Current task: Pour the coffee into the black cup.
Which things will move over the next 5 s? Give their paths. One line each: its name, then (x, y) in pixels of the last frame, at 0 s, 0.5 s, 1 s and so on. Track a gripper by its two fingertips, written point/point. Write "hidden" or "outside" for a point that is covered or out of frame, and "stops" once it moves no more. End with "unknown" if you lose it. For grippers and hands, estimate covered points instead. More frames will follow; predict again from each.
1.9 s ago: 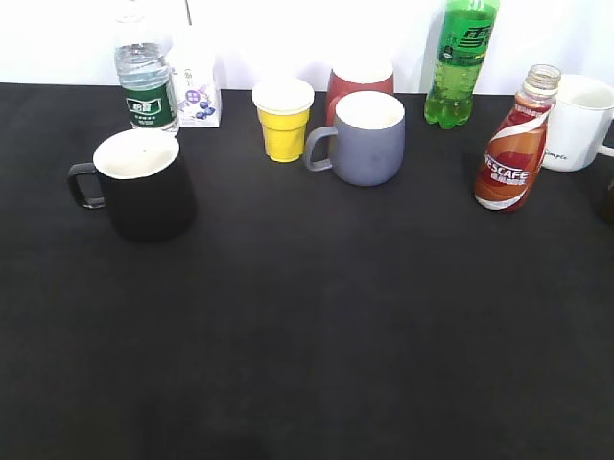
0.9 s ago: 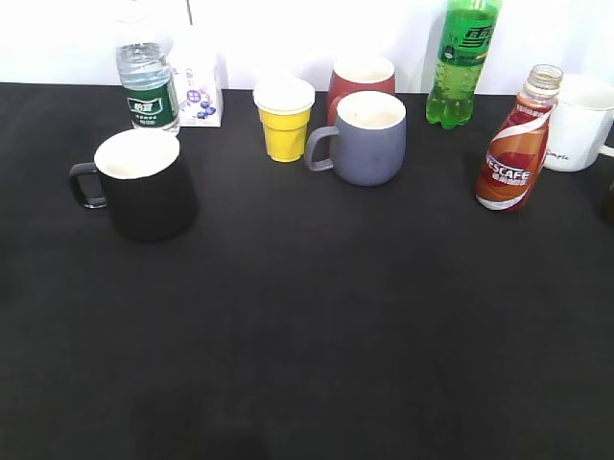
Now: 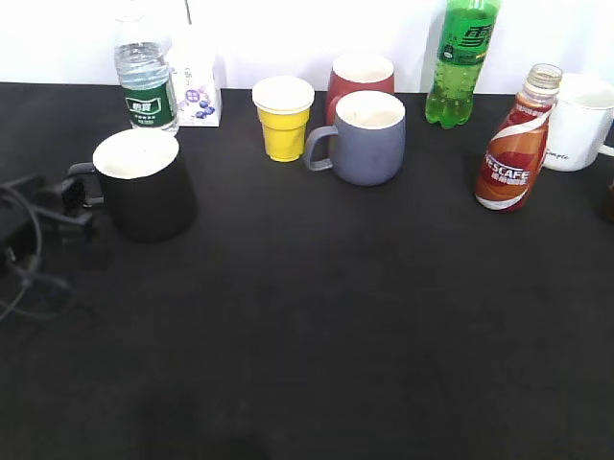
black mug: (141, 185) (140, 178) (161, 180) (186, 185) (186, 185) (186, 185) (186, 185) (200, 186) (315, 191) (422, 189) (433, 183)
Nescafe coffee bottle: (515, 143) (515, 143) (515, 143) (515, 143) (515, 143) (515, 143) (515, 143) (519, 133) (527, 71) (532, 32) (531, 35)
robot's left gripper: (42, 186)/(77, 187) (56, 173)/(86, 174) (118, 160)/(122, 160) (156, 146)/(159, 147) (156, 145)/(159, 147) (157, 146)/(160, 148) (157, 146)/(160, 148) (157, 146)/(160, 148) (202, 156)/(205, 158) (405, 120)/(408, 123) (401, 115)/(405, 118)
robot's right gripper: outside outside outside outside outside (503, 210)/(558, 207) (496, 182)/(550, 180) (477, 169)/(517, 164) (467, 138)/(505, 124) (480, 76)/(516, 14) (491, 60)/outside

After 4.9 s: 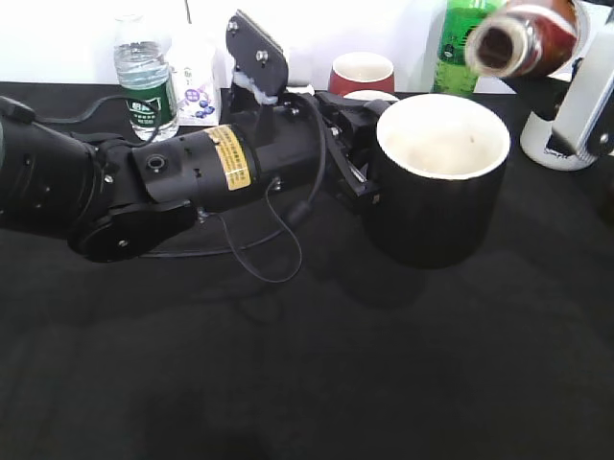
black mug: (432, 180) (436, 193) (436, 195) (435, 197) (358, 181) (263, 160) (192, 149) stops
Nescafe coffee bottle: (531, 35) (531, 35) (532, 30) (532, 30) (535, 25) (539, 20) (542, 15) (542, 15) (520, 84) (506, 116) (492, 145)
robot's left gripper: (398, 111)/(402, 113) (406, 121)/(409, 124) (406, 121)/(409, 124) (404, 125)/(407, 127) (389, 110)/(392, 112) (170, 85)/(173, 86) (154, 123)/(157, 123) (139, 138)/(159, 141) (112, 138)/(134, 145) (119, 135)/(141, 144) (121, 155)/(143, 163)
robot's right gripper: (490, 60)/outside (497, 51)/outside (511, 33)/outside (517, 26)/outside (480, 59)/outside (481, 35)/(522, 9) (481, 34)/(522, 9) (481, 34)/(522, 9) (467, 129)/(504, 115) (451, 180)/(486, 167) (483, 217)/(535, 205)

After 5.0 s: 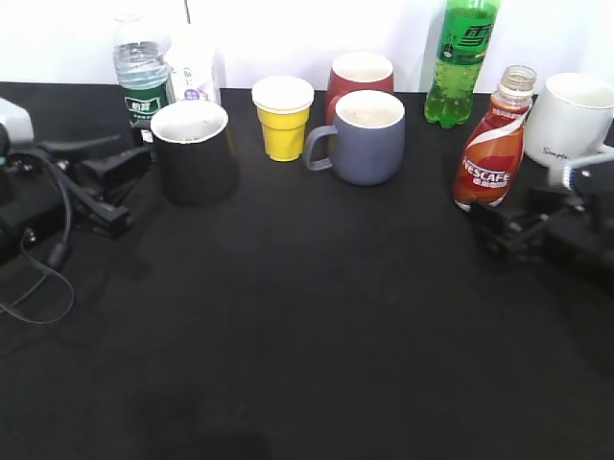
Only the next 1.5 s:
robot's left gripper: (121, 147)/(142, 156) (63, 180)/(91, 181) outside outside
robot's right gripper: (478, 215)/(530, 203) (591, 184)/outside outside outside

